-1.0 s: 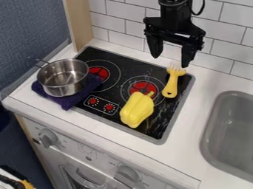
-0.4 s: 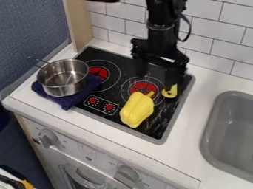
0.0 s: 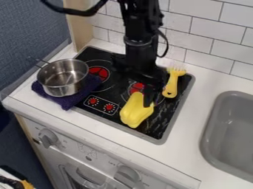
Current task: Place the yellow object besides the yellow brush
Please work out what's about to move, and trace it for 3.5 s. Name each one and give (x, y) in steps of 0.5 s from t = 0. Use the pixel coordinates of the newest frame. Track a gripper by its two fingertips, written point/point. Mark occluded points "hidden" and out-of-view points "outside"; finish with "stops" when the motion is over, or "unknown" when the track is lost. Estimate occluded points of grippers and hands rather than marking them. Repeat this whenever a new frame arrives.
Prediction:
yellow bell pepper: (137, 109) (137, 110) (138, 111) (145, 77) (153, 65) (152, 64) (152, 64) (149, 64)
black robot gripper: (119, 94)/(147, 107) (121, 109)/(146, 123) (124, 109)/(145, 122) (130, 80)/(157, 87) (140, 67)/(164, 71) (139, 66)/(163, 72) (139, 65)/(164, 71) (143, 46)/(170, 53)

